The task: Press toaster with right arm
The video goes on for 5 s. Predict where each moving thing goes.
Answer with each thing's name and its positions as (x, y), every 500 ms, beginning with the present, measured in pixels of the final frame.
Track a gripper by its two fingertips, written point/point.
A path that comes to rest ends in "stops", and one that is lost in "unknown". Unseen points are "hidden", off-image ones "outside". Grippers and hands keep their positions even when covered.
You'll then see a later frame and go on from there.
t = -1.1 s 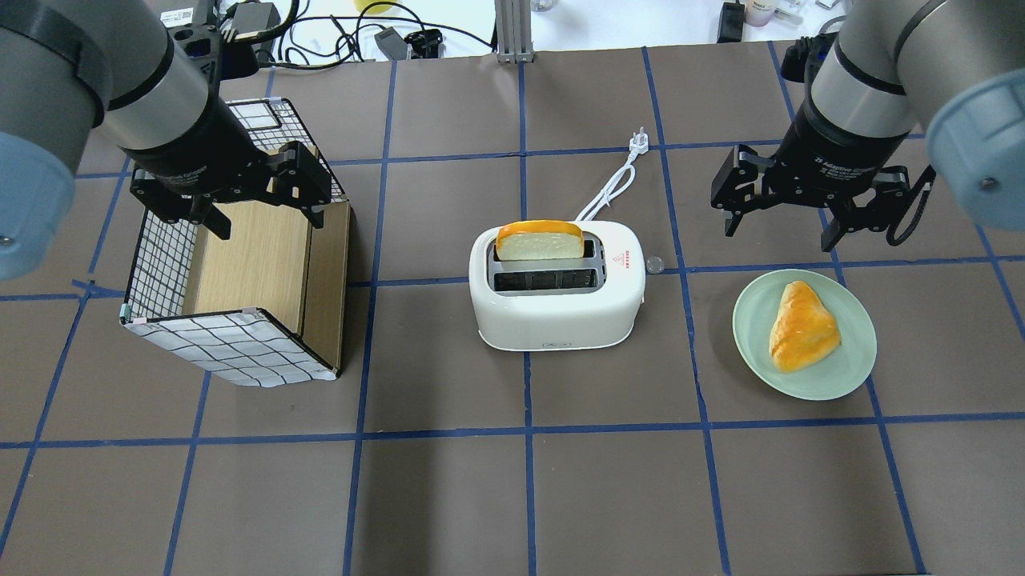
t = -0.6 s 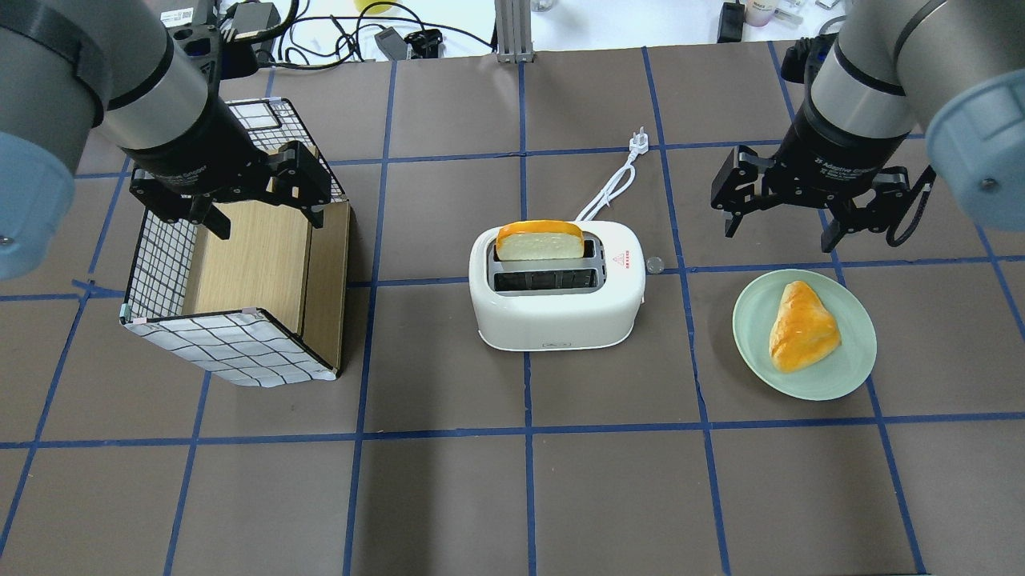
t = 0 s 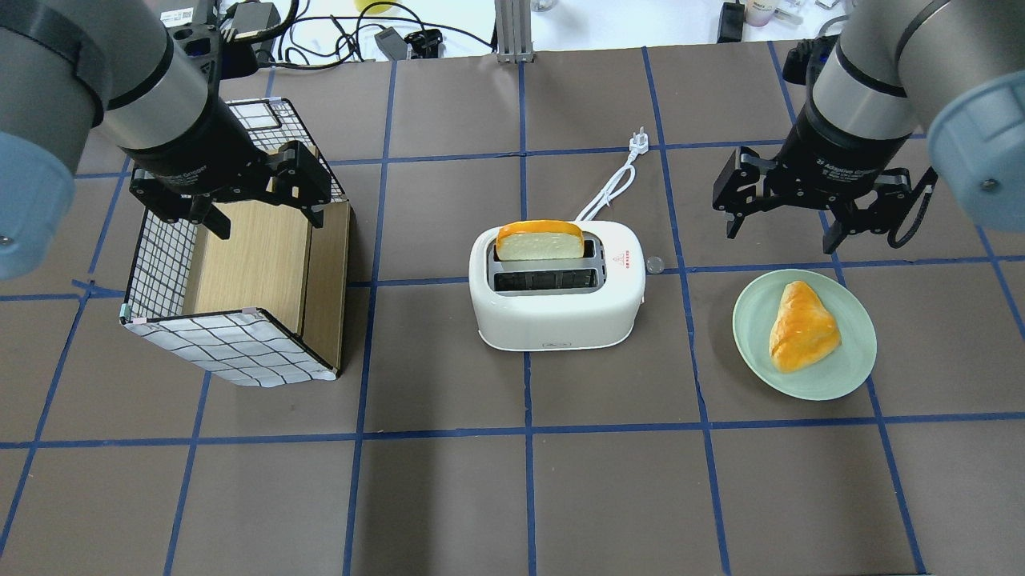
robot's right gripper: (735, 229)/(824, 243) (733, 230)/(822, 244) (734, 229)/(822, 243) (734, 226)/(819, 239) (755, 234)/(789, 240) (760, 230)/(760, 230) (724, 223)/(725, 223) (690, 237)/(691, 237) (674, 250)/(674, 250) (663, 255)/(663, 255) (661, 261)/(662, 261)

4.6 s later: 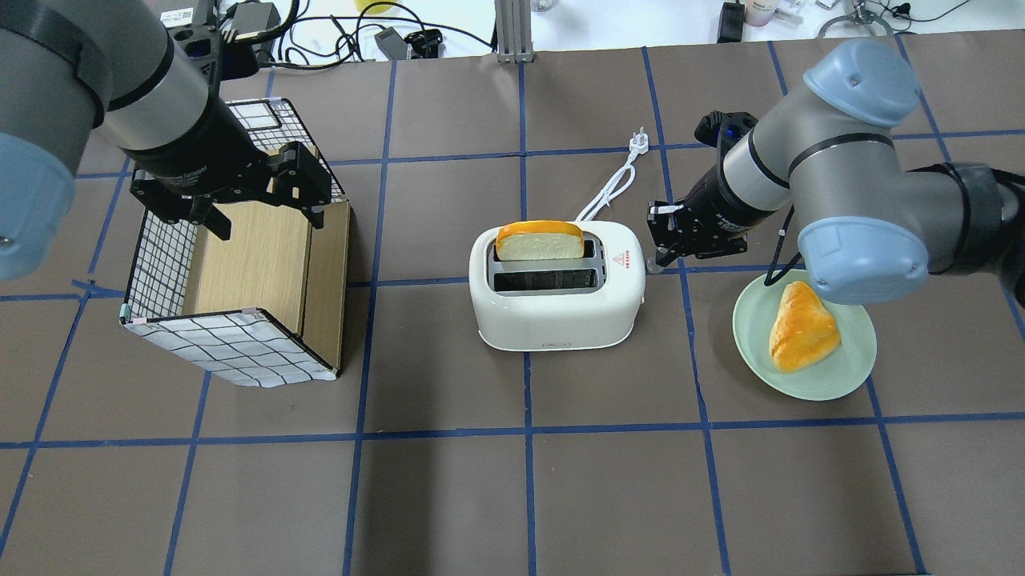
robot's right gripper: (662, 256)/(663, 256) (661, 262)/(661, 262) (661, 262)/(661, 262) (660, 262)/(661, 262) (657, 263)/(657, 263) (655, 263)/(656, 263) (655, 264)/(655, 264) (655, 264)/(655, 265) (659, 263)/(659, 263) (666, 248)/(696, 258) (695, 234)/(766, 252)

